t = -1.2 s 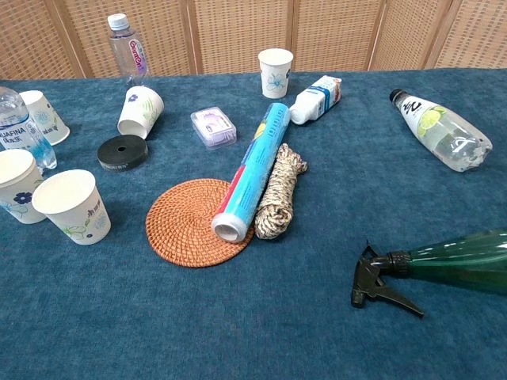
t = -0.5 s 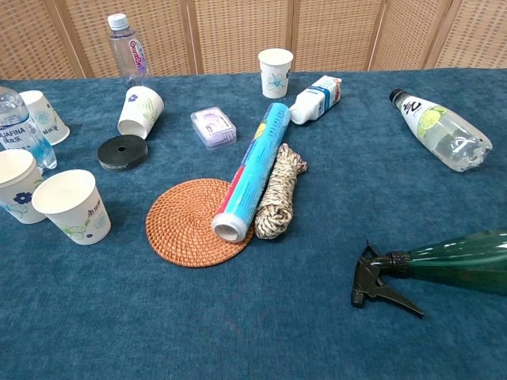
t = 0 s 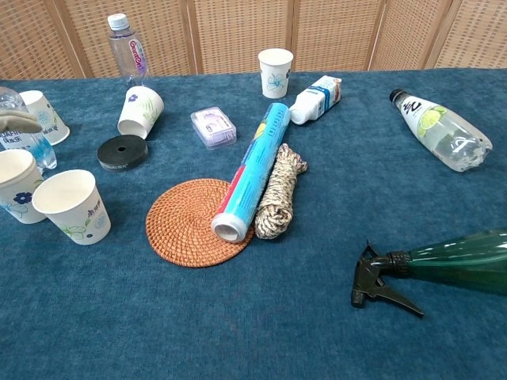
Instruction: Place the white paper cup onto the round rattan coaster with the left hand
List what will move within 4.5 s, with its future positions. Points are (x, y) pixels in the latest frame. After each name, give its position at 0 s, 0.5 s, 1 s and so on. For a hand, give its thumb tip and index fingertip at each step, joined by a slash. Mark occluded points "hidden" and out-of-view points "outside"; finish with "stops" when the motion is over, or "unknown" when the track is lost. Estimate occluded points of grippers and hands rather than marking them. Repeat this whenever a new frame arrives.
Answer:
white paper cup with green flower print: (74, 207) (74, 207) (82, 205) (122, 169) (173, 177) (196, 181) stops
left robot hand: (0, 215)/(41, 129) (57, 224)/(99, 142) (82, 214)/(103, 175) (123, 178)/(144, 136) (172, 189)/(194, 143) (197, 196)/(220, 149) (198, 202)/(225, 147) (173, 191)/(207, 114) (145, 170)/(185, 76) outside

